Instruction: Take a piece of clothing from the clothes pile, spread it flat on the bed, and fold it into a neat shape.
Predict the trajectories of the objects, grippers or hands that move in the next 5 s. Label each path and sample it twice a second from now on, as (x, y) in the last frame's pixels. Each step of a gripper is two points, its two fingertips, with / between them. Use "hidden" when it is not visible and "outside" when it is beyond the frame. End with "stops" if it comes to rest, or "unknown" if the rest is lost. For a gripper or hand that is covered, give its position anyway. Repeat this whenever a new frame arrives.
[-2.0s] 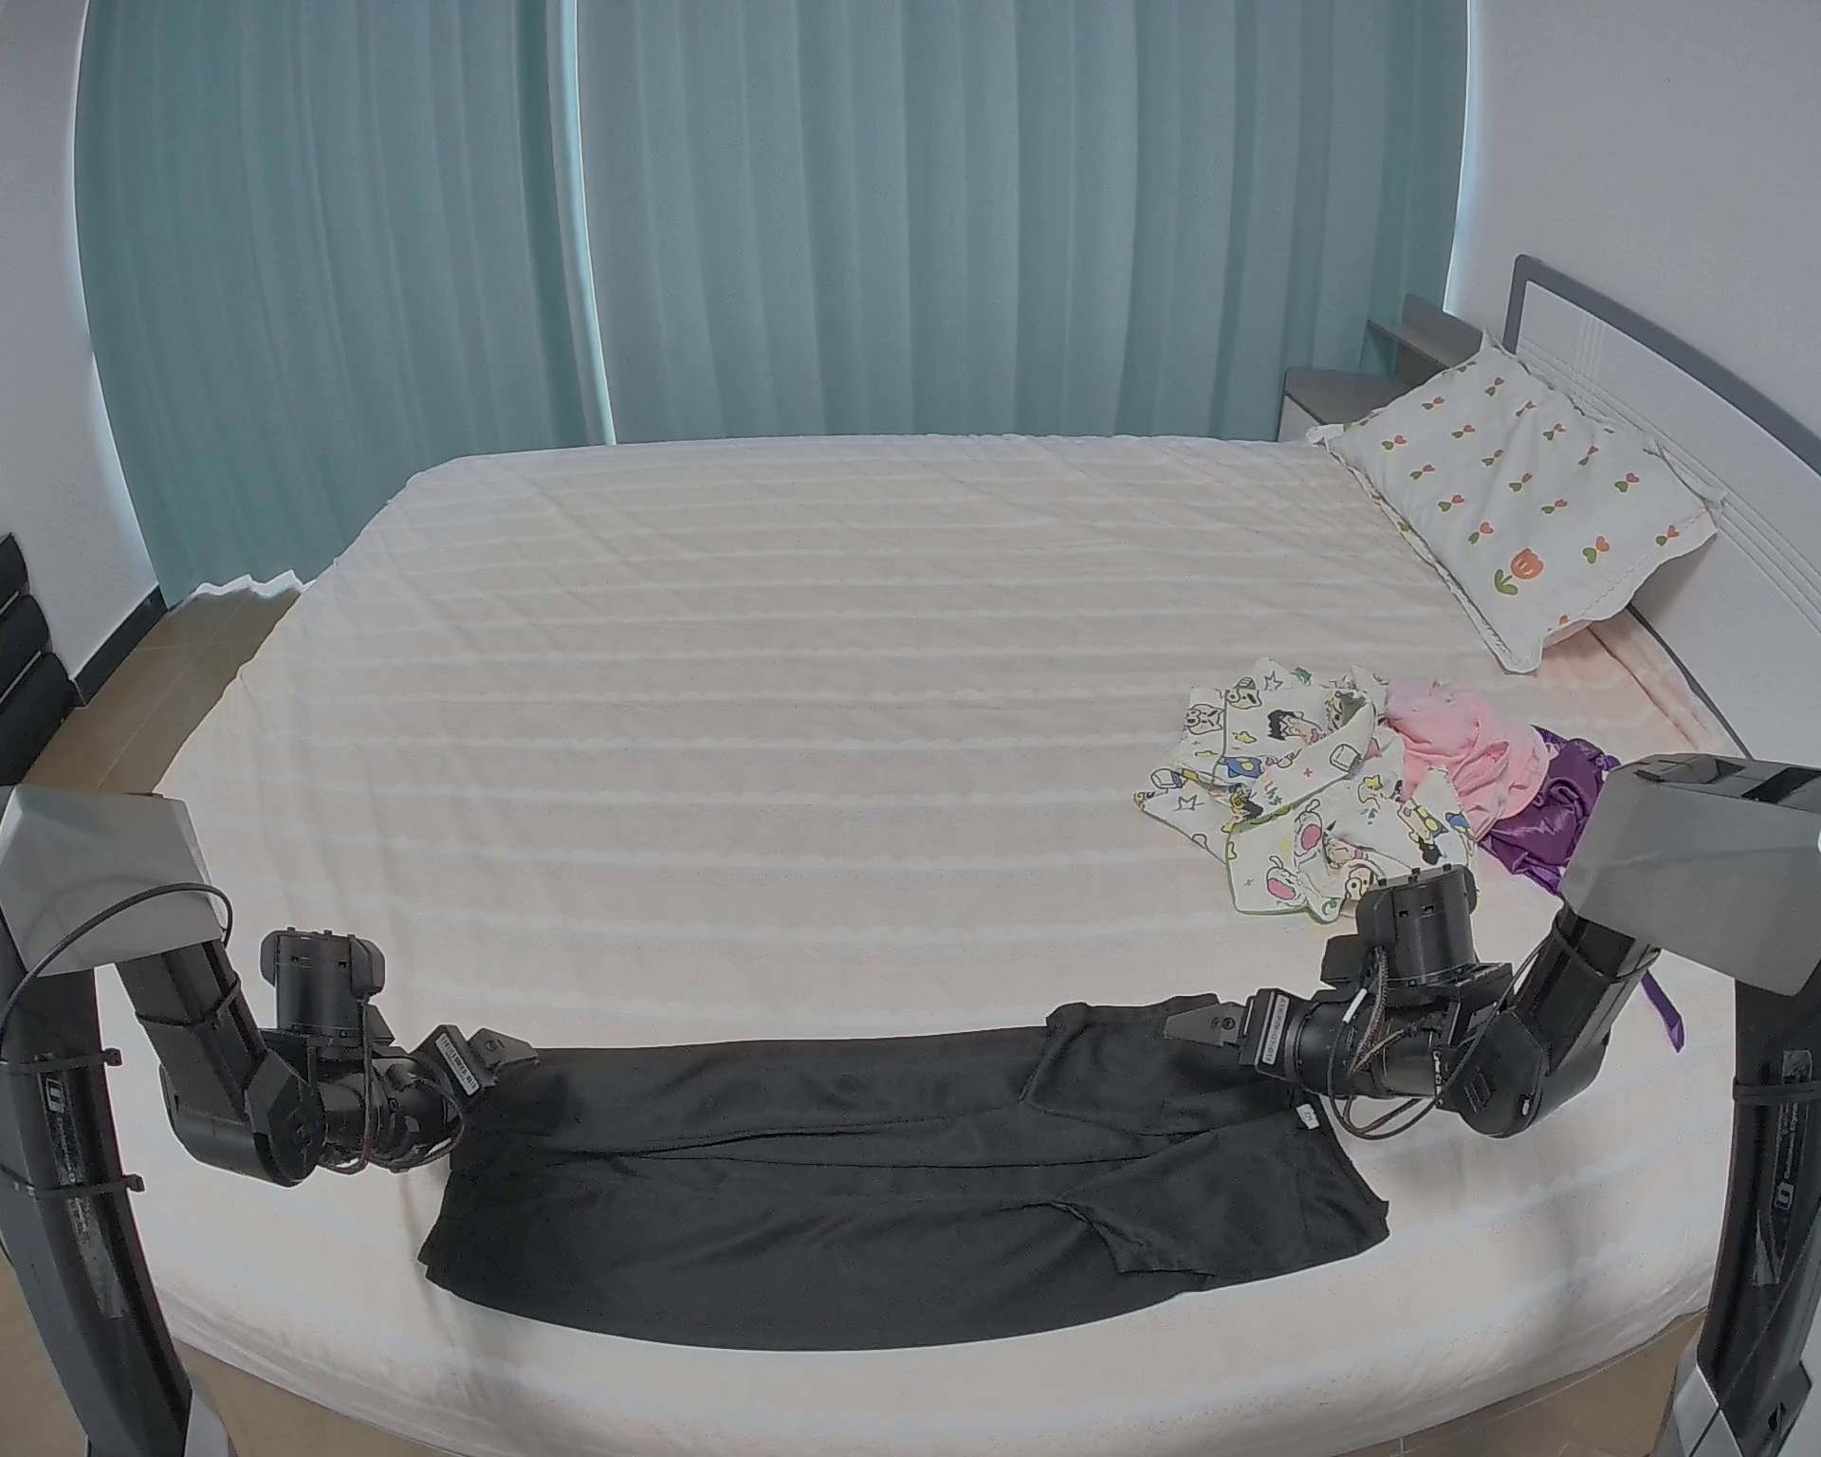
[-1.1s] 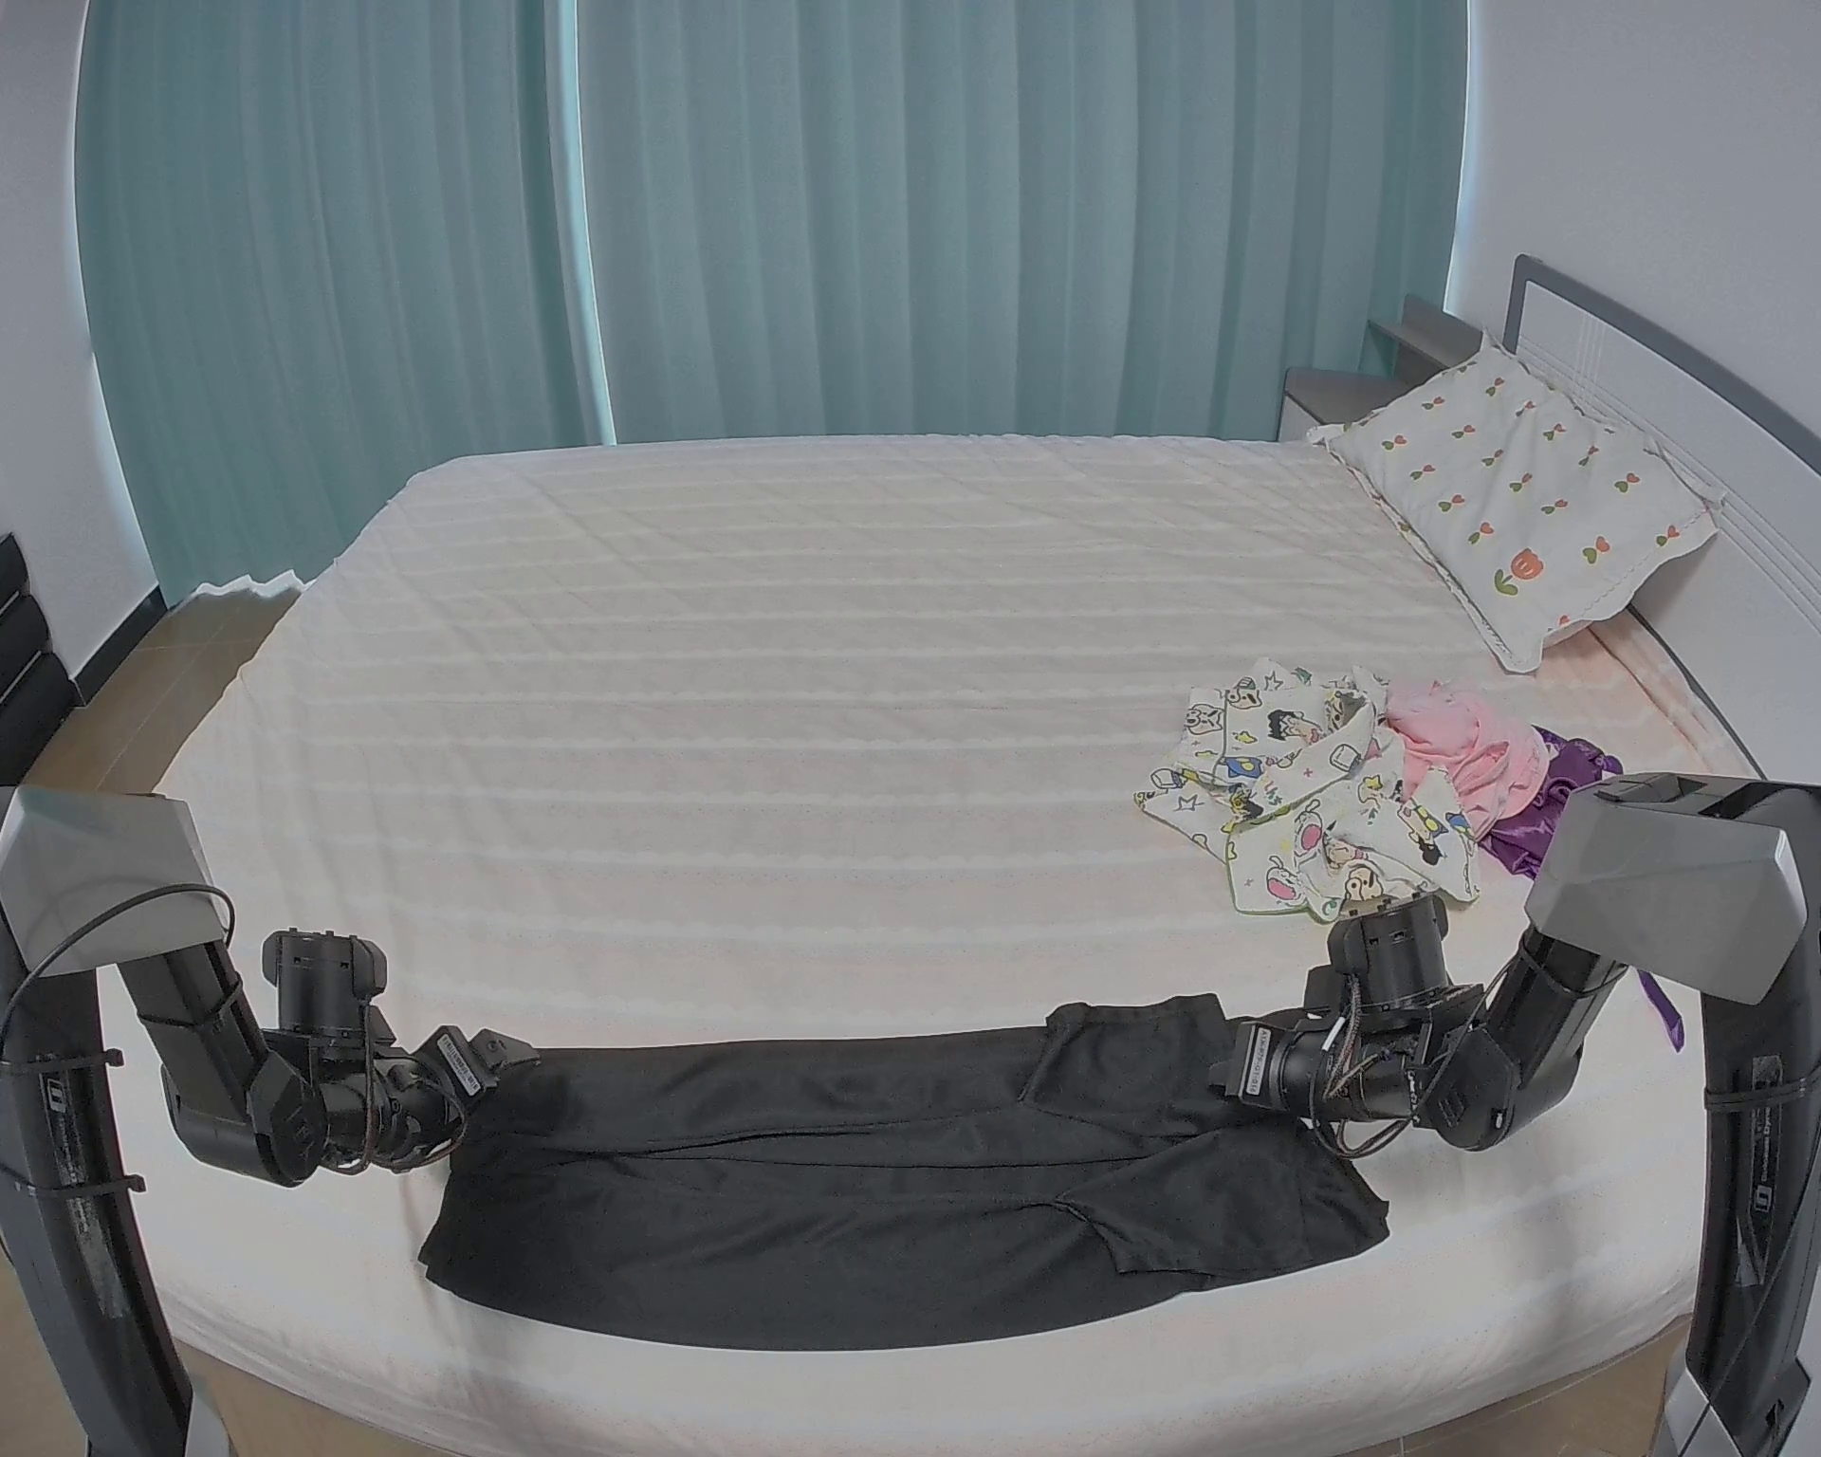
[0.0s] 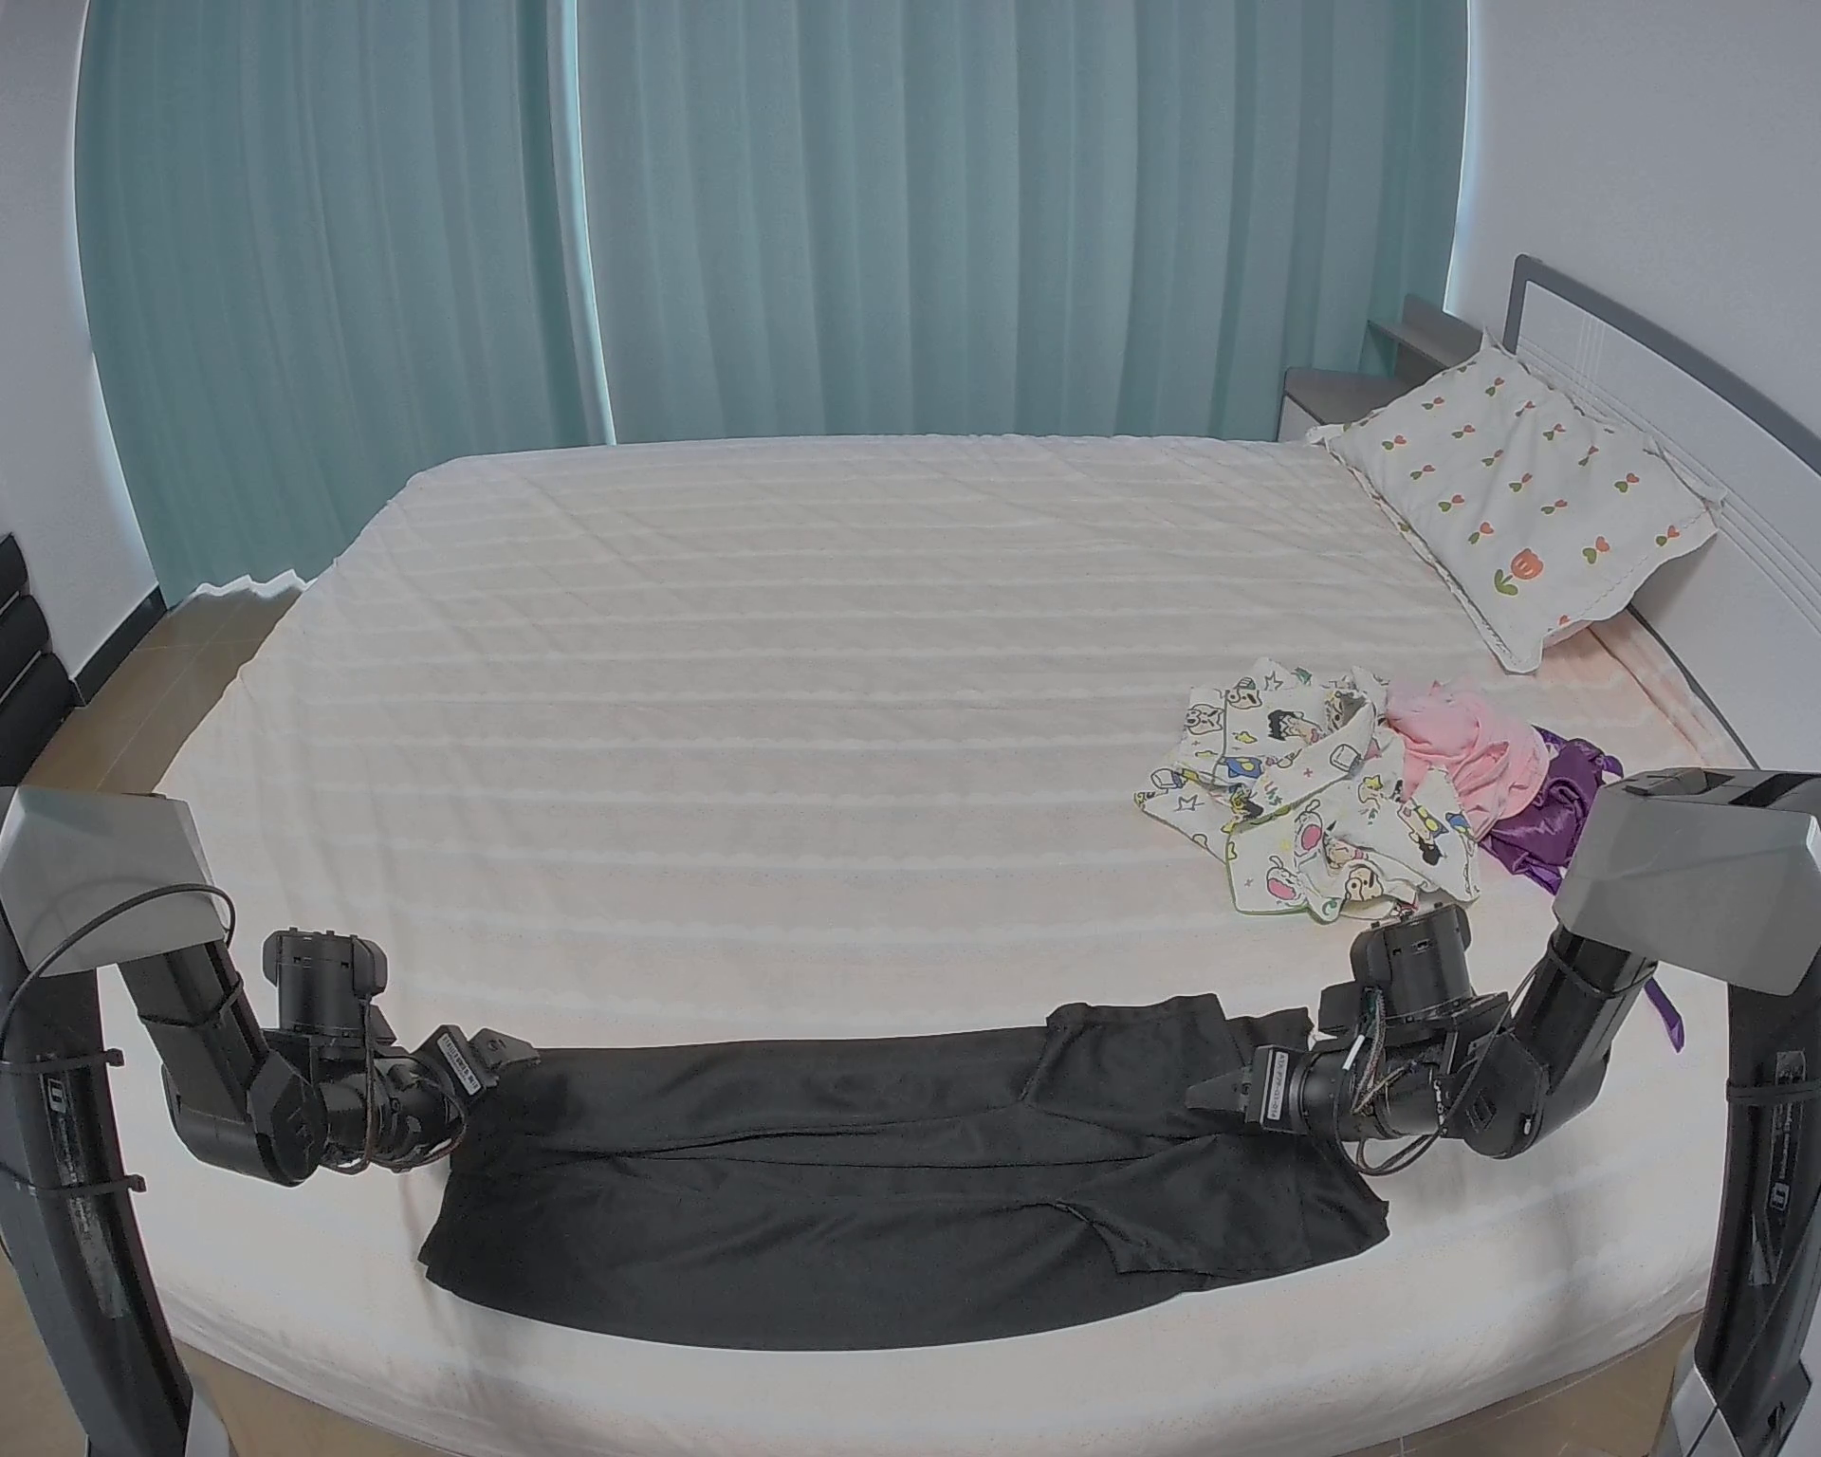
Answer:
black trousers: (899, 1178) (900, 1179) (902, 1181) (902, 1181) (902, 1181) (902, 1181) (899, 1184) (856, 1184) (821, 1184) (804, 1185) (828, 1190)
robot's left gripper: (453, 1126)/(530, 1056) (453, 1126)/(530, 1056) (448, 1117)/(525, 1046) (442, 1126)/(535, 1085) (455, 1143)/(552, 1113) (474, 1151)/(573, 1131) (507, 1152)/(516, 1150) (434, 1124)/(443, 1122) (318, 1064)/(326, 1060) (426, 1042)/(437, 1037) (574, 1098)/(587, 1095)
robot's right gripper: (1194, 1091)/(1262, 1104) (1241, 1126)/(1246, 1127) (1257, 1155)/(1262, 1155) (1270, 1120)/(1280, 1121) (1270, 1102)/(1359, 1155) (1273, 1102)/(1356, 1158) (1274, 1102)/(1354, 1162) (1280, 1102)/(1358, 1163) (1278, 1103)/(1357, 1165) (1274, 1111)/(1352, 1172) (1271, 1121)/(1349, 1181)

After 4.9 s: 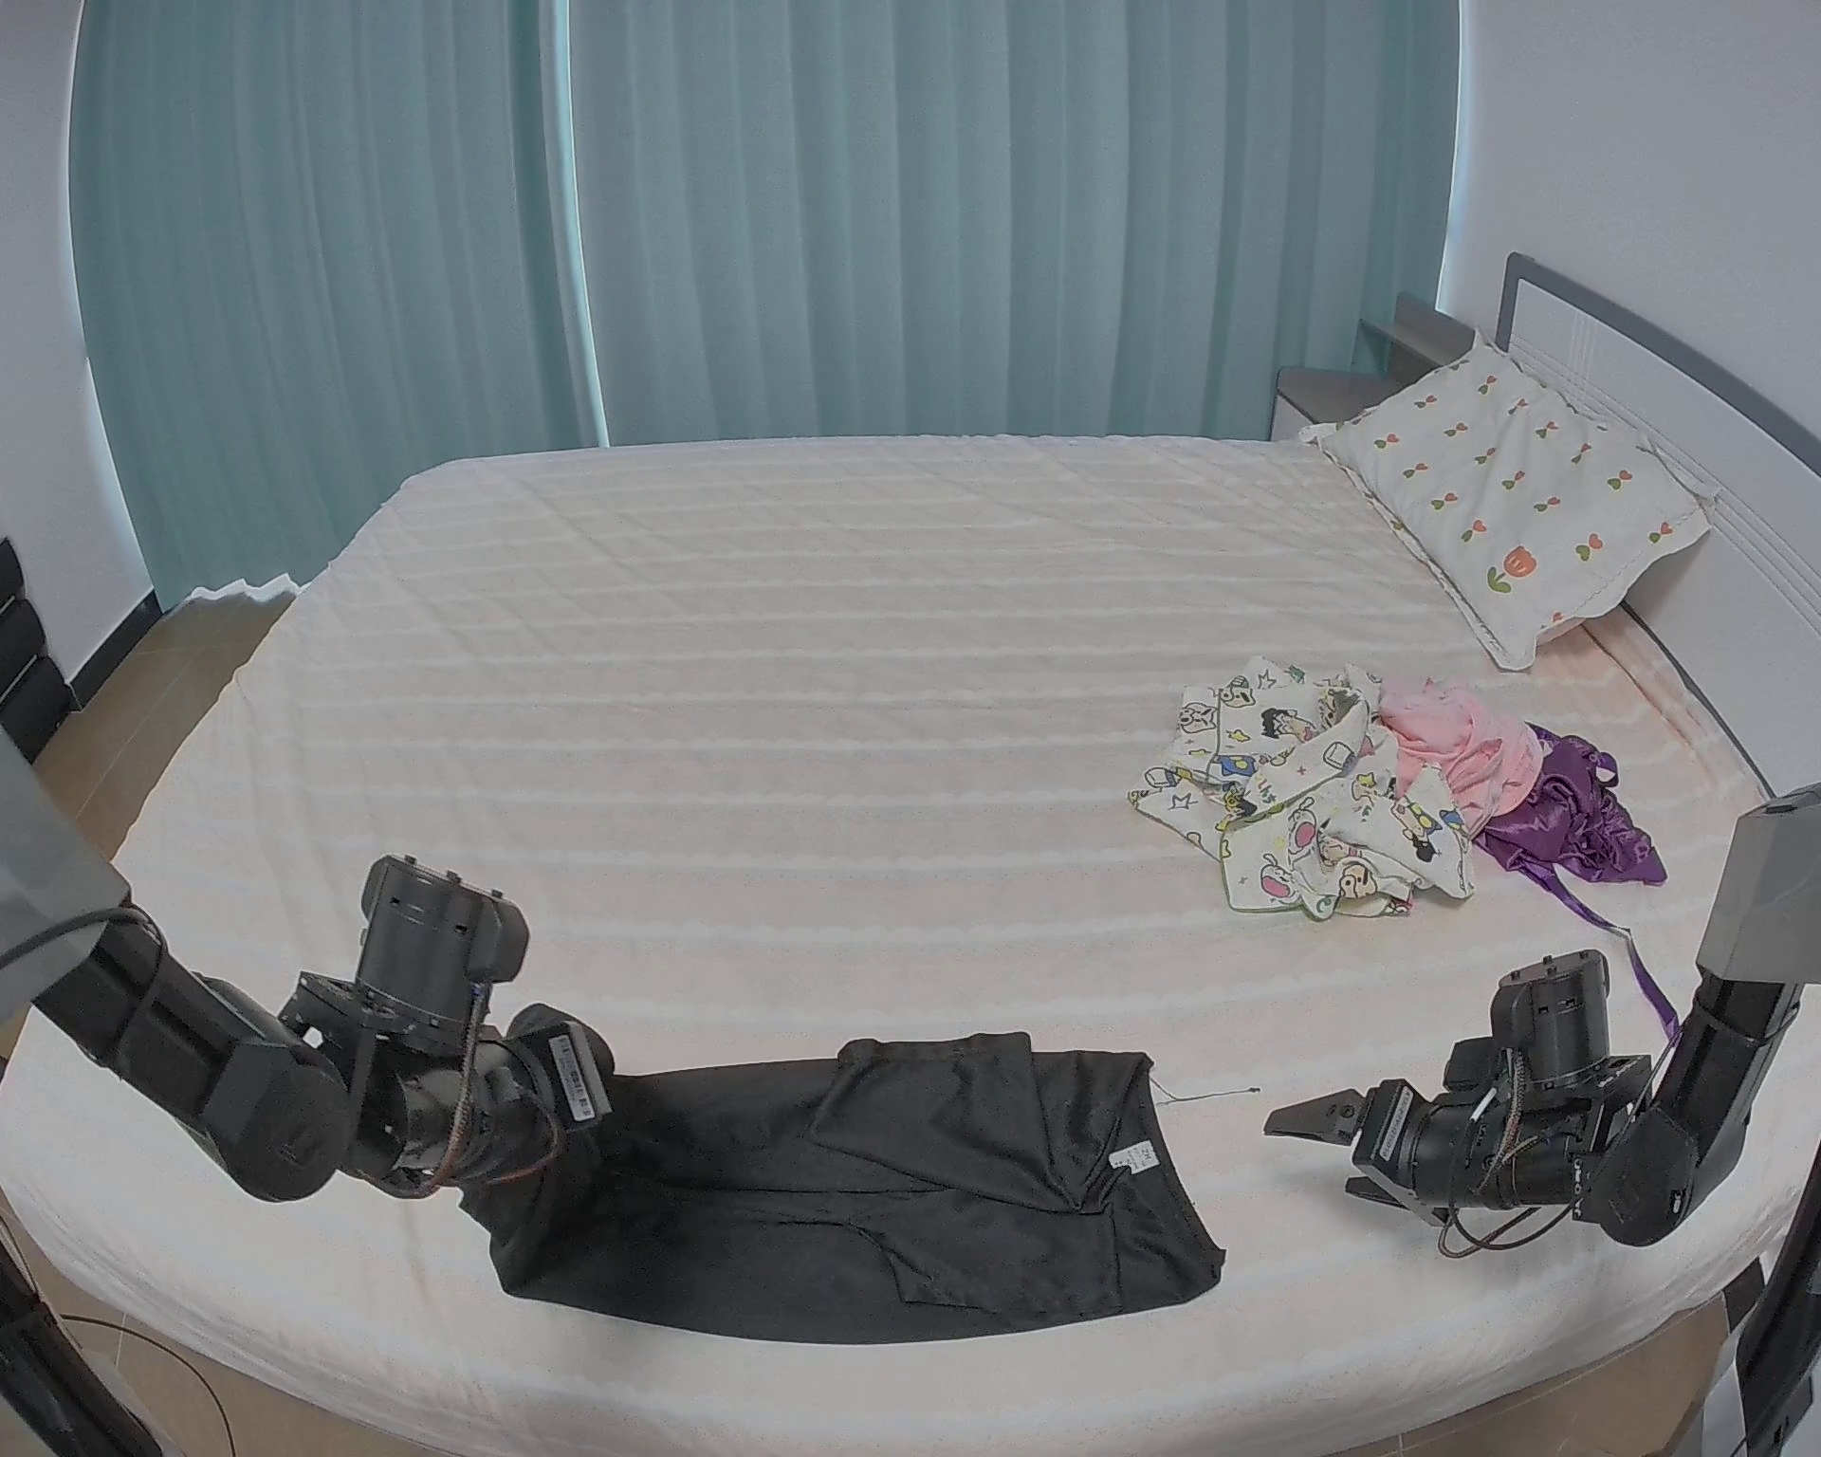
black trousers: (834, 1189) (805, 1192) (759, 1198) (713, 1203) (687, 1194) (691, 1162) (723, 1153) (781, 1161) (842, 1172) (903, 1181) (962, 1189)
robot's left gripper: (555, 1089)/(568, 1085) (627, 1110)/(641, 1106) (725, 1109)/(738, 1106) (717, 1123)/(794, 1098) (713, 1097)/(841, 1022) (641, 1153)/(753, 1066) (576, 1173)/(655, 1070) (566, 1193)/(640, 1091) (576, 1190)/(648, 1092) stops
robot's right gripper: (1271, 1120)/(1350, 1180) (1270, 1124)/(1348, 1183) (1268, 1126)/(1347, 1185) (1266, 1125)/(1343, 1182) (1262, 1138)/(1340, 1194) (1258, 1149)/(1337, 1204) (1259, 1133)/(1333, 1194) (1241, 1130)/(1319, 1186) (1182, 1146)/(1272, 1194) (1139, 1129)/(1236, 1172) (1034, 1124)/(1158, 1151)

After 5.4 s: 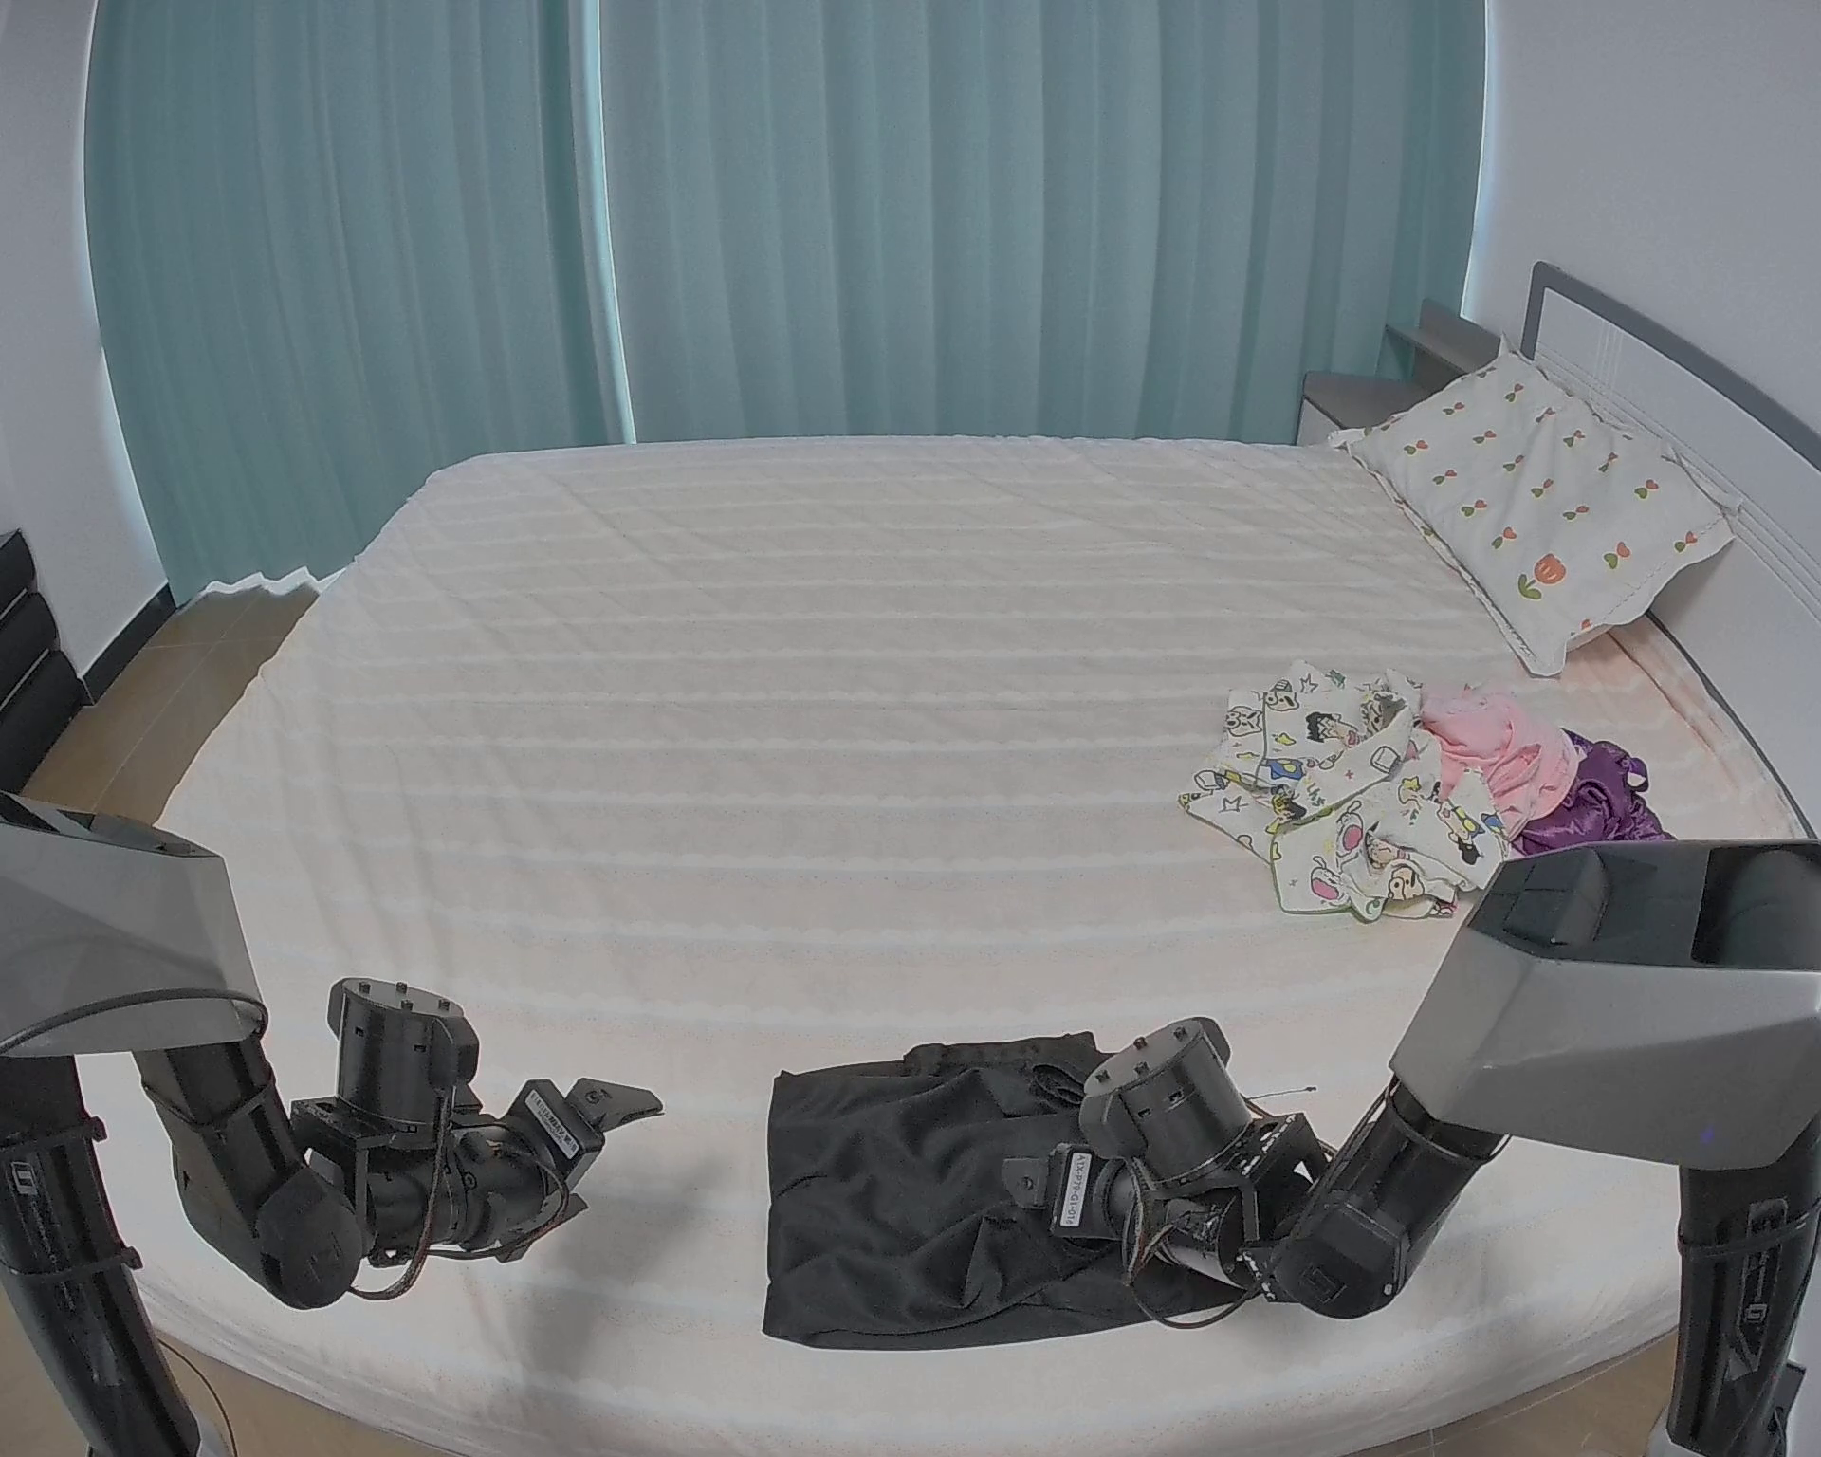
robot's right gripper: (1014, 1162)/(1150, 1172) (1156, 1195)/(1164, 1195) (1206, 1196)/(1219, 1197) (1186, 1145)/(1308, 1159) (1066, 1091)/(1195, 1097) (1143, 1061)/(1264, 1071) (1206, 999)/(1312, 1035) (1152, 1006)/(1237, 1065) (1228, 1018)/(1232, 1022) (1211, 999)/(1232, 1022) (1138, 1014)/(1211, 1074)

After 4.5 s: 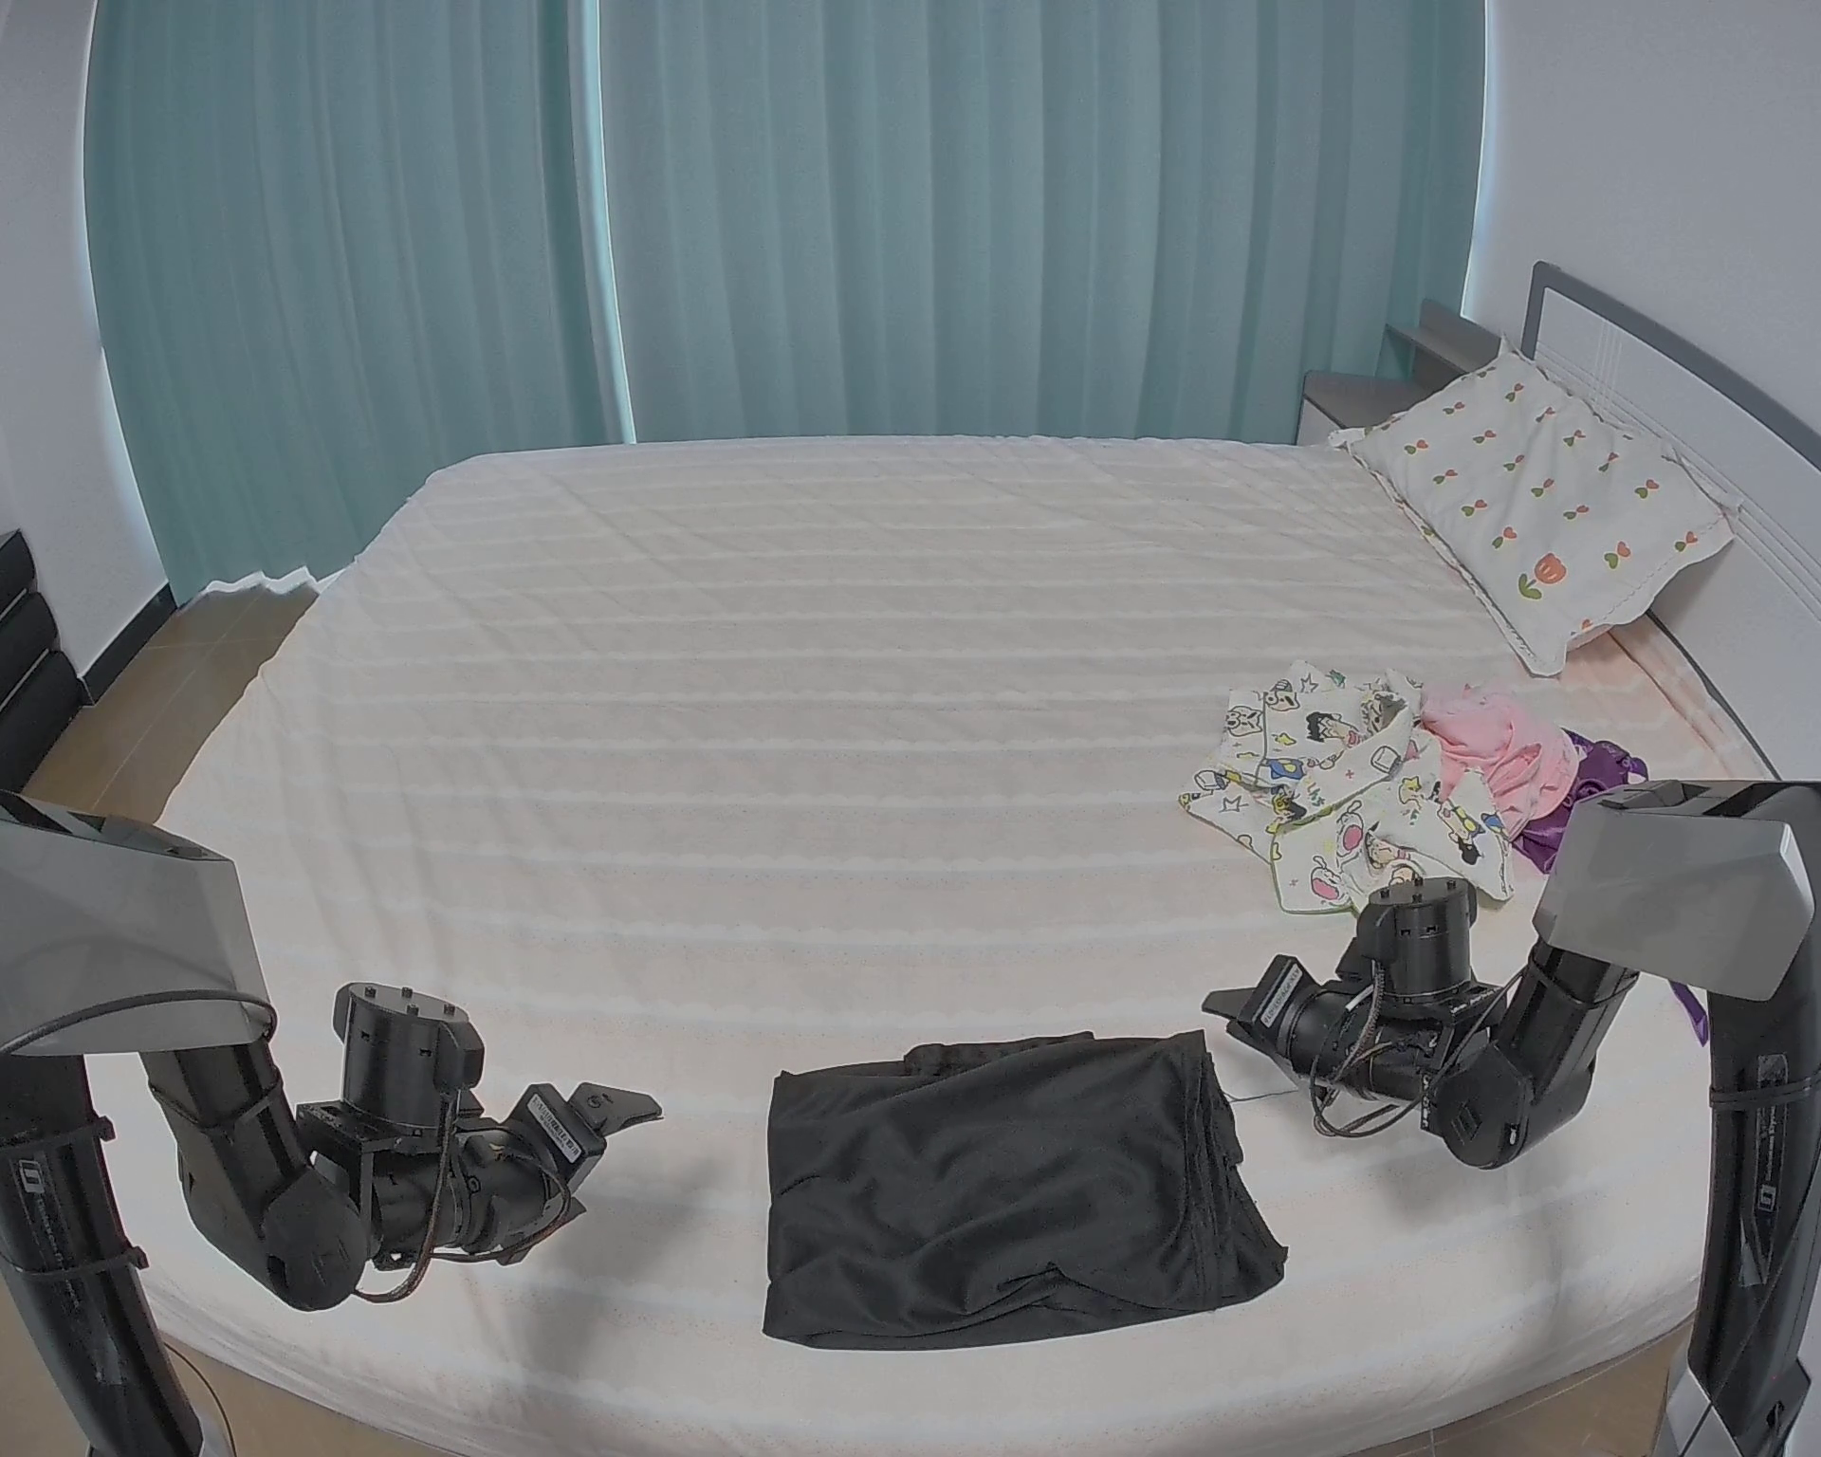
black trousers: (1010, 1192) (1010, 1192) (1016, 1187) (1021, 1182) (1021, 1176) (1013, 1110) (1011, 1096) stops
robot's right gripper: (1211, 999)/(1232, 1022) (1138, 1014)/(1211, 1074) (1198, 1038)/(1203, 1042) (1210, 1034)/(1218, 1041) (1184, 1035)/(1264, 1096) (1168, 1111)/(1257, 1155) (1131, 1112)/(1224, 1153) (1159, 1137)/(1191, 1149) (1217, 1159)/(1222, 1160) (1259, 1175)/(1265, 1176) (1257, 1173)/(1290, 1176)

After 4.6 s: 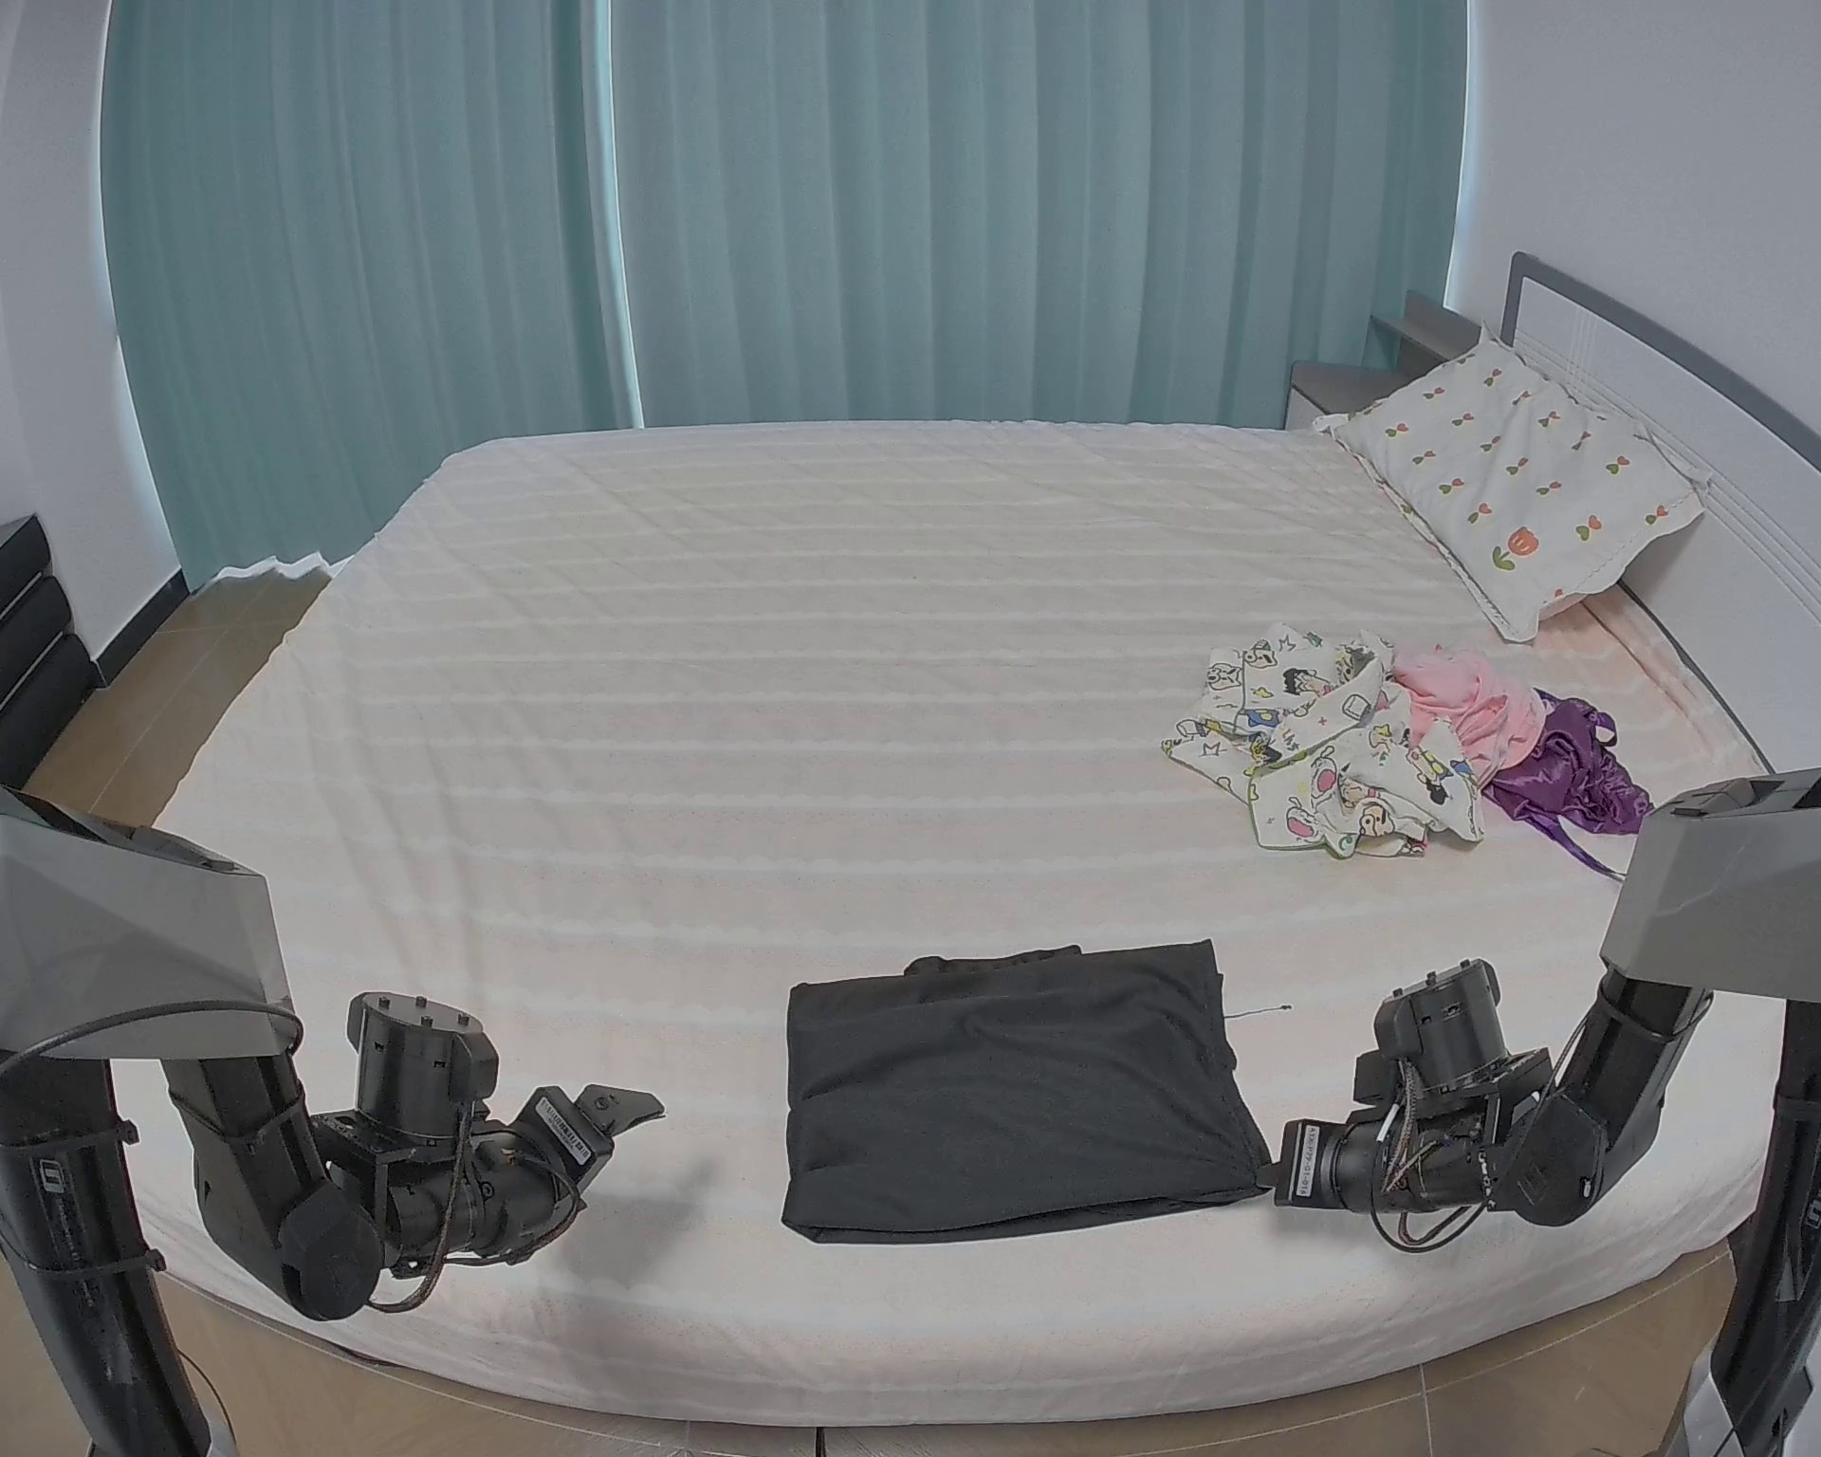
black trousers: (1019, 1096) (1019, 1096) (1019, 1096) (1019, 1096) (1021, 1096) (1021, 1096) (1021, 1096) (1023, 1092) (998, 1092) (976, 1106) (976, 1124)
robot's left gripper: (580, 1200)/(656, 1108) (581, 1200)/(656, 1108) (578, 1197)/(653, 1104) (576, 1196)/(652, 1103) (577, 1196)/(652, 1103) (577, 1196)/(652, 1104) (578, 1193)/(654, 1101) (647, 1134)/(724, 1038) (681, 1148)/(762, 1055) (692, 1154)/(777, 1063) (689, 1162)/(774, 1072)
robot's right gripper: (1262, 1174)/(1268, 1174) (1237, 1157)/(1311, 1165) (1189, 948)/(1274, 1010) (1135, 924)/(1213, 982) (1204, 936)/(1209, 940) (1214, 939)/(1220, 945) (1218, 910)/(1293, 979) (1278, 946)/(1343, 1022) (1263, 989)/(1329, 1063) (1248, 1000)/(1317, 1072) (1245, 1004)/(1314, 1075)

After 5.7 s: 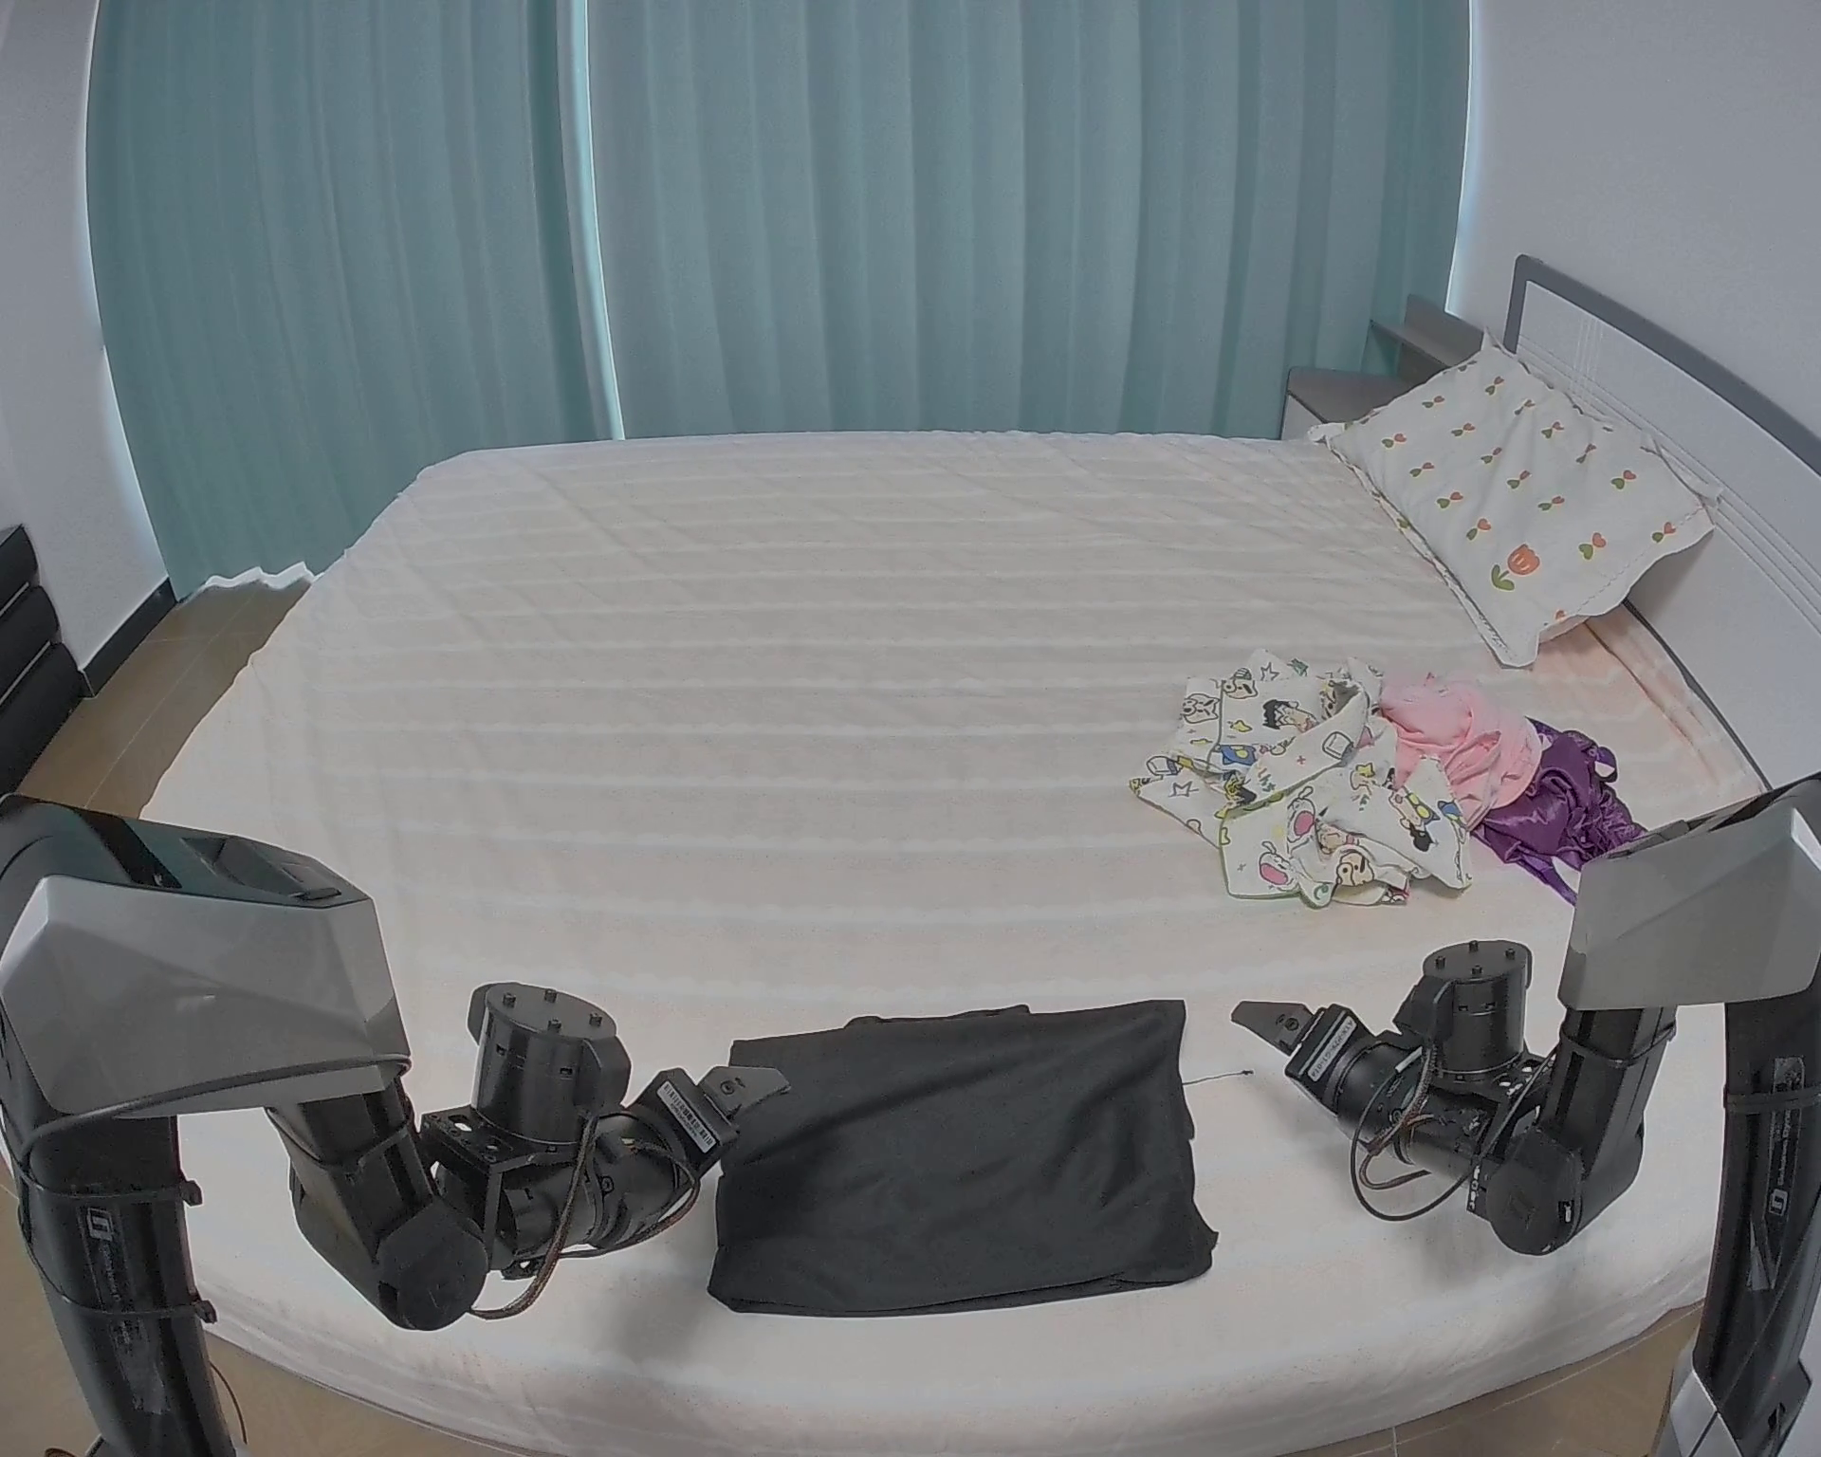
black trousers: (962, 1161) (933, 1170) (933, 1170) (933, 1170) (933, 1170) (933, 1170) (930, 1172) (927, 1174) (926, 1178) stops
robot's left gripper: (691, 1171)/(777, 1083) (672, 1164)/(777, 1101) (661, 1147)/(777, 1117) (723, 1170)/(843, 1145) (768, 1160)/(776, 1158) (751, 1137)/(759, 1134) (717, 1141)/(725, 1138) (698, 1134)/(706, 1131) (695, 1130)/(702, 1127) (672, 1135)/(734, 1108) (599, 1080)/(688, 1012)
robot's right gripper: (1246, 1008)/(1315, 1079) (1246, 1012)/(1316, 1083) (1255, 1013)/(1324, 1085) (1258, 1008)/(1327, 1080) (1254, 1011)/(1321, 1085) (1250, 1008)/(1306, 1090) (1253, 1000)/(1302, 1087) (1251, 1008)/(1301, 1095) (1251, 1009)/(1301, 1096) (1250, 1010)/(1301, 1097) (1189, 1031)/(1259, 1101)

